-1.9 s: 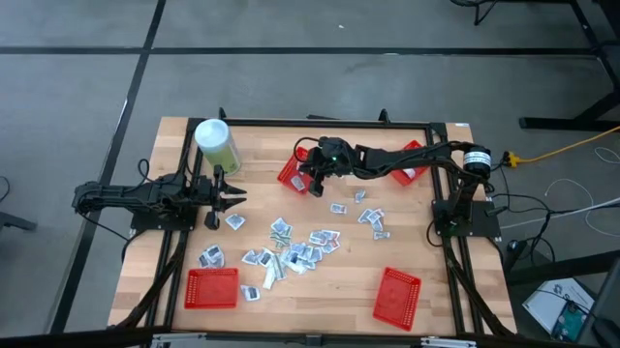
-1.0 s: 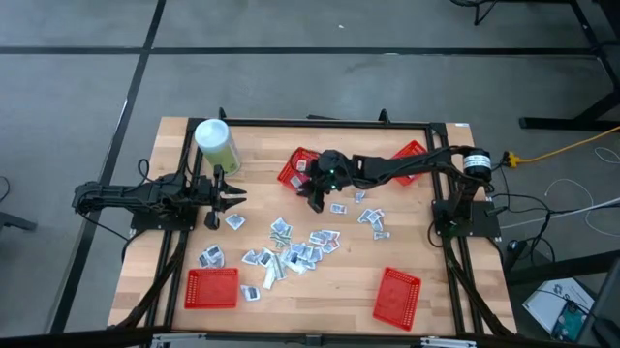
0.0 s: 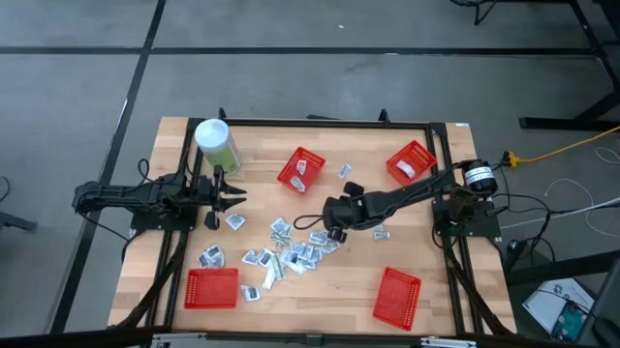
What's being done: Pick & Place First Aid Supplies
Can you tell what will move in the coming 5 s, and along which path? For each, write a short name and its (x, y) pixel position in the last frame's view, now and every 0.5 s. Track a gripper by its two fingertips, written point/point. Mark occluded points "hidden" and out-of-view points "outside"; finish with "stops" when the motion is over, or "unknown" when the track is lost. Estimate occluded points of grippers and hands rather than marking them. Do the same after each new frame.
robot's right gripper: (333, 211)/(336, 204) (340, 212)/(342, 205) (339, 209)/(342, 203) (340, 211)/(340, 210) (330, 211)/(330, 211) (309, 214)/(309, 214) (301, 185)/(301, 184) (302, 178)/(303, 177) (301, 181)/(304, 175) (301, 185)/(305, 178) (304, 208)/(306, 199)

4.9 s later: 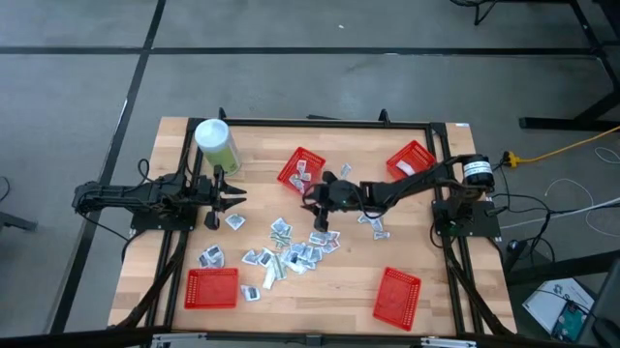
robot's right gripper: (301, 203)/(304, 195) (320, 223)/(322, 215) (329, 228)/(330, 220) (330, 235)/(330, 226) (327, 224)/(329, 216) (344, 207)/(348, 200) (343, 204)/(346, 195) (343, 174)/(350, 170) (342, 166)/(349, 166) (342, 170)/(349, 170) (339, 170)/(345, 170)

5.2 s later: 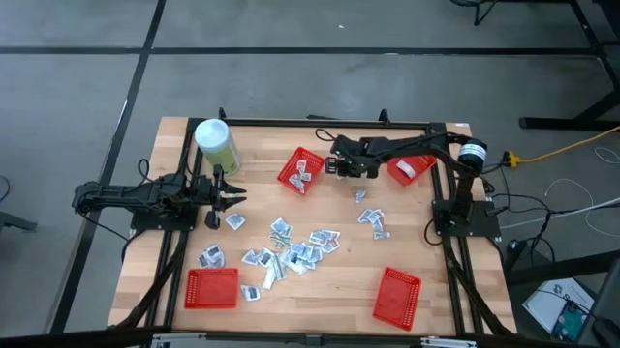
red plastic basket: (301, 170) (301, 170) (301, 170) (301, 170) (301, 170) (301, 170) (302, 170) (302, 170) (314, 174) (326, 178) (329, 178)
small blue-white packet: (306, 177) (306, 177) (306, 177) (306, 177) (306, 177) hidden hidden hidden hidden (326, 184) (328, 185)
narrow blue-white packet: (343, 172) hidden hidden hidden hidden hidden hidden hidden hidden (334, 182) (337, 183)
white wipe packet: (296, 182) (296, 182) (296, 182) (296, 182) (296, 182) (297, 182) (297, 181) (297, 181) (307, 182) (318, 185) (321, 185)
robot's right gripper: (341, 173)/(345, 173) (344, 177)/(344, 177) (339, 175)/(340, 175) (323, 164)/(323, 164) (304, 164)/(304, 164) (303, 163)/(303, 163) (304, 172)/(305, 170) (302, 171)/(310, 163) (319, 179)/(329, 177) (333, 182)/(343, 183) (322, 177)/(332, 175)

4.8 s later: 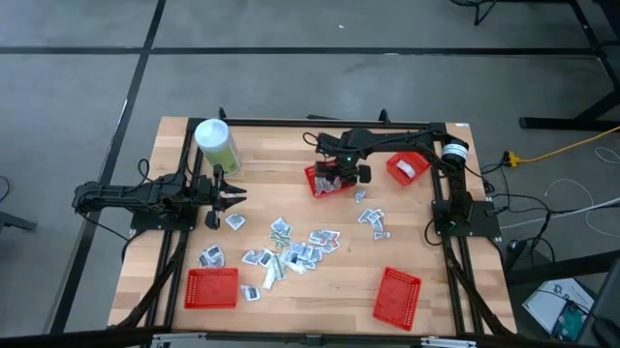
red plastic basket: (329, 178) (329, 178) (329, 178) (329, 178) (325, 172) (320, 166) (317, 161) stops
small blue-white packet: (328, 185) (328, 186) hidden hidden hidden hidden hidden (317, 170) stops
narrow blue-white packet: (337, 183) (338, 183) hidden hidden hidden hidden hidden hidden (326, 166) stops
white wipe packet: (321, 185) (322, 187) hidden hidden hidden hidden (311, 172) stops
robot's right gripper: (332, 182)/(342, 183) (309, 180)/(317, 174) (337, 193)/(349, 191) (344, 204)/(355, 203) (342, 197)/(352, 196) (327, 180)/(336, 177) (348, 198)/(359, 197) (351, 199)/(361, 199) (355, 201)/(365, 203) (351, 201)/(360, 202) (356, 193)/(365, 197)

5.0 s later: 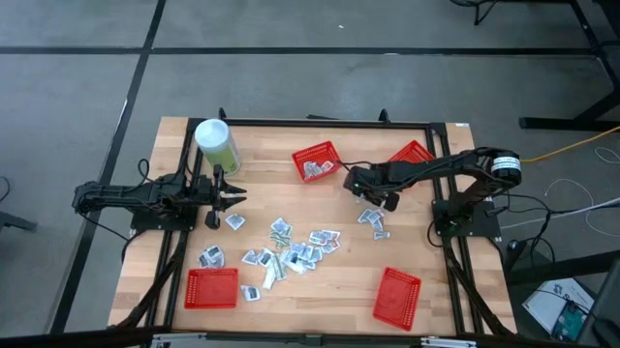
robot's right gripper: (356, 193)/(365, 197) (358, 190)/(366, 194) (355, 188)/(363, 192) (354, 189)/(362, 193) (359, 194)/(359, 194) (352, 191)/(352, 191) (325, 171)/(326, 170) (309, 154)/(309, 154) (313, 160)/(314, 159) (310, 169)/(314, 165) (316, 171)/(324, 170)

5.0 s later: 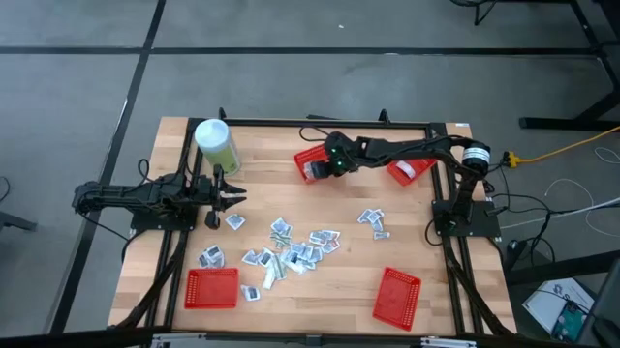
red plastic basket: (319, 162) (329, 174) (331, 177) (334, 181) (335, 184) (335, 184) (335, 184) (332, 182) (323, 177) (317, 173) (317, 173)
white and red packet: (310, 168) (322, 182) (323, 183) (324, 185) (325, 187) (325, 187) (325, 187) (322, 185) (314, 182) (308, 180) (308, 180)
narrow blue-white packet: hidden (339, 180) hidden hidden hidden (344, 189) (344, 189) (341, 186) (332, 180) (325, 175) (325, 175)
small blue-white packet: hidden (328, 181) (329, 183) (330, 186) (330, 188) (330, 188) (330, 188) (327, 186) (320, 181) (314, 178) (314, 178)
white wipe packet: (312, 173) (325, 186) (326, 188) (326, 191) (326, 193) (326, 193) (326, 193) (324, 192) (318, 188) (313, 186) (313, 186)
robot's right gripper: (316, 171)/(324, 170) (332, 178)/(342, 180) (333, 187)/(342, 188) (328, 197)/(335, 192) (336, 208)/(340, 200) (355, 224)/(359, 217) (367, 221)/(372, 217) (357, 199)/(361, 195) (336, 179)/(340, 176) (328, 192)/(331, 188) (349, 215)/(353, 211)

